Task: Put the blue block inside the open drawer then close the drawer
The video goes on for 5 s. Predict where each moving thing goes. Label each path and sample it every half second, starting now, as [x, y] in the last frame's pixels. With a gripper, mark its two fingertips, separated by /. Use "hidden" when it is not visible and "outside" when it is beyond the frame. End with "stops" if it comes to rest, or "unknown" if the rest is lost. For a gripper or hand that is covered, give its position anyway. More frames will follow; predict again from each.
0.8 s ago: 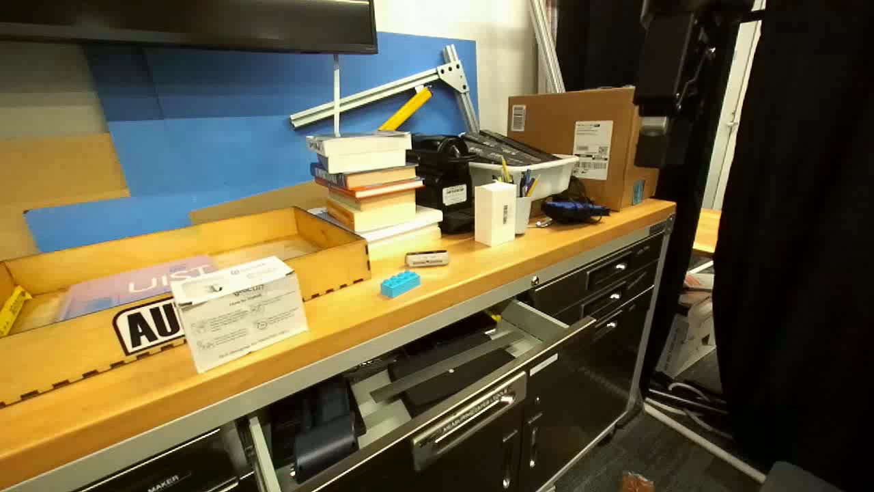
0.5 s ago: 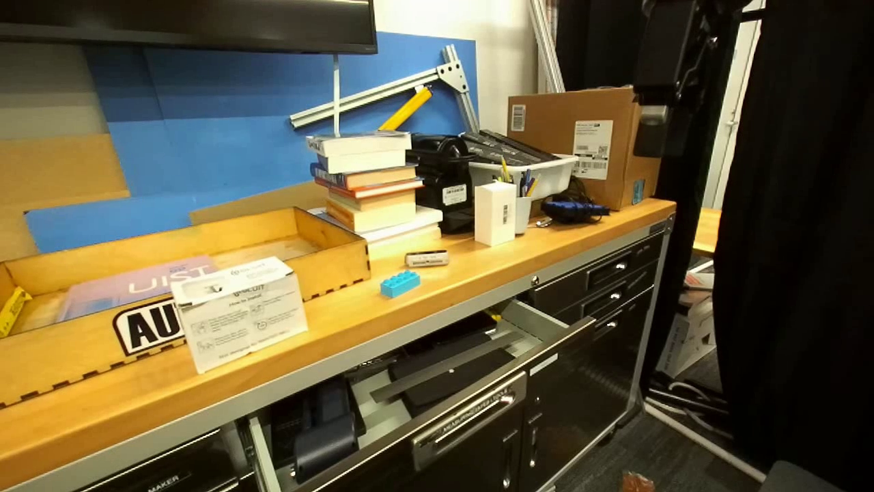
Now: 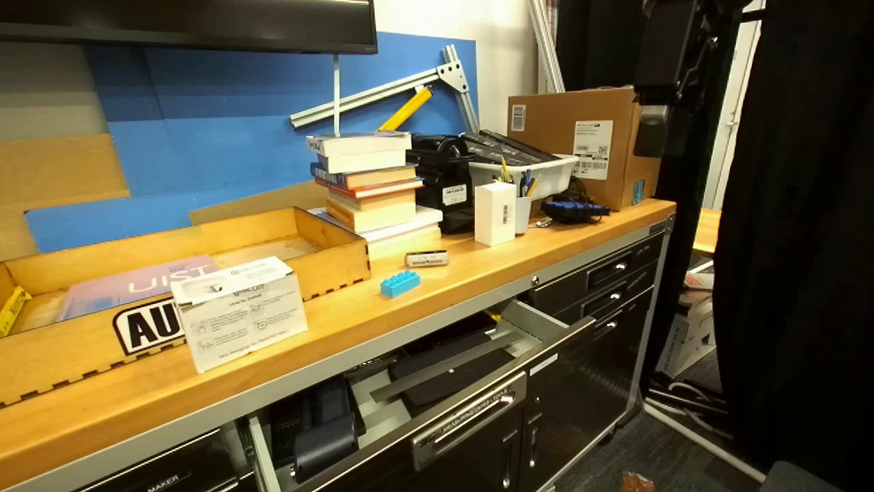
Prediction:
gripper: [670, 153]/[650, 157] [670, 153]/[650, 157] [669, 156]/[649, 160] [544, 167]/[510, 188] [454, 201]/[412, 235] [439, 220]/[394, 251] [431, 268]/[387, 302] [414, 287]/[369, 315] [414, 291]/[369, 319] [418, 282]/[374, 307] [418, 262]/[378, 285]

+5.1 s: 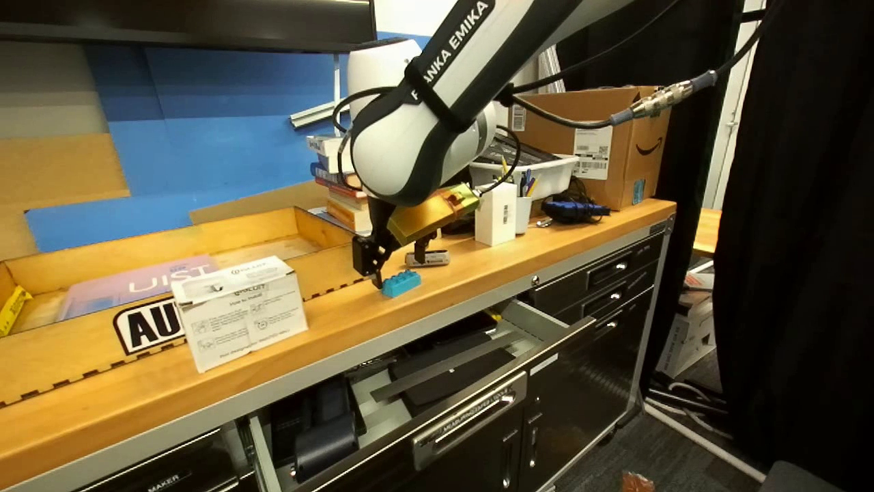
blue toy block: [400, 283] [399, 284] [422, 288] [453, 329] [455, 362] [453, 370] [453, 370] [441, 360] hidden hidden hidden
black drawer with silver handle: [423, 392] [423, 392] [423, 392] [423, 392] [423, 392] [423, 392] [423, 392] [414, 386] [395, 372] [388, 367] [388, 366]
gripper: [419, 262]/[380, 285] [410, 278]/[379, 296] [433, 281]/[405, 299] [467, 318]/[438, 339] [466, 341]/[427, 367] [503, 329]/[460, 358] [551, 354]/[509, 388] [524, 377]/[483, 409] [483, 361]/[439, 385] [468, 353]/[424, 375] [478, 345]/[434, 371]

